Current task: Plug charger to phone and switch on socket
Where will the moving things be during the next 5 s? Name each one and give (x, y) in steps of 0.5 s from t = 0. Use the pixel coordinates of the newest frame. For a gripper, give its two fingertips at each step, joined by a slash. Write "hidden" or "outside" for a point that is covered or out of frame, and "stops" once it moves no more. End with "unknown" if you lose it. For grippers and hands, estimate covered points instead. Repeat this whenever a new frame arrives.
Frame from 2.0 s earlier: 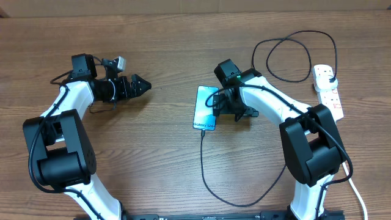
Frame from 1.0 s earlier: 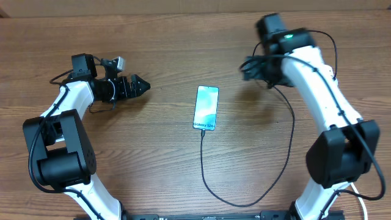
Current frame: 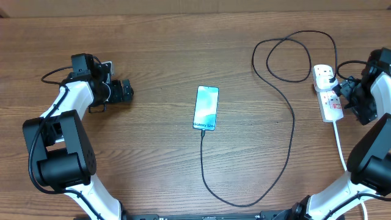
robot's right gripper: (341, 96)/(360, 118) (340, 94)/(358, 116) (340, 92)/(357, 114) (338, 91)/(354, 114) (338, 91)/(353, 113) (339, 90)/(354, 112) (341, 82)/(356, 105) (344, 87)/(358, 110) (358, 90)/(372, 114) (346, 99)/(360, 123) (343, 94)/(360, 116)

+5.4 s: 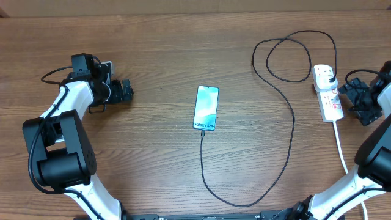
robot's right gripper: (343, 93)/(360, 115) (341, 90)/(357, 112) (338, 92)/(355, 114) (337, 91)/(354, 113) (336, 92)/(353, 113) (336, 93)/(353, 115) (336, 93)/(353, 115) (335, 92)/(353, 113) (333, 94)/(351, 115) (336, 94)/(355, 115) (333, 87)/(354, 107)

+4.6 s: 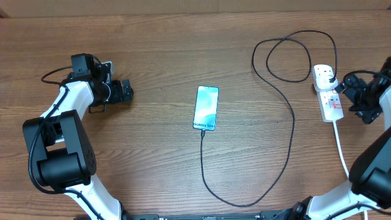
robot's left gripper: (108, 97)/(133, 92) (108, 97)/(133, 92) (108, 97)/(133, 92) (108, 97)/(133, 92) (106, 93)/(131, 89) (85, 64)/(116, 61) (80, 66)/(112, 63) (92, 72)/(123, 70) (119, 99)/(147, 102) (122, 127)/(149, 129) (119, 135)/(146, 135)

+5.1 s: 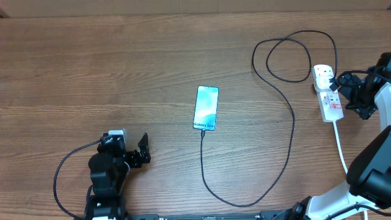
robot's left gripper: (118, 137)/(146, 137) (109, 135)/(138, 134) (100, 129)/(134, 129) stops
robot's right gripper: (333, 87)/(355, 107) (333, 87)/(354, 107) (333, 87)/(354, 107) (333, 87)/(355, 107) (333, 87)/(355, 107) (333, 87)/(354, 107) (333, 87)/(355, 107) (344, 75)/(368, 95) (300, 63)/(327, 73) (283, 86)/(313, 93) (267, 125)/(295, 131)

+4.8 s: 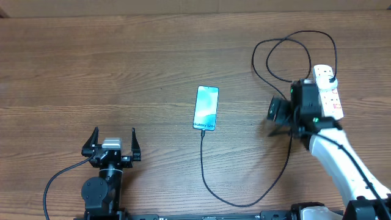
robot's right gripper: (273, 107)/(301, 113) (268, 131)/(295, 136) (271, 128)/(297, 135) (270, 134)/(296, 140) (270, 138)/(296, 144) (273, 133)/(300, 138) (279, 124)/(307, 126) (274, 126)/(305, 122) stops

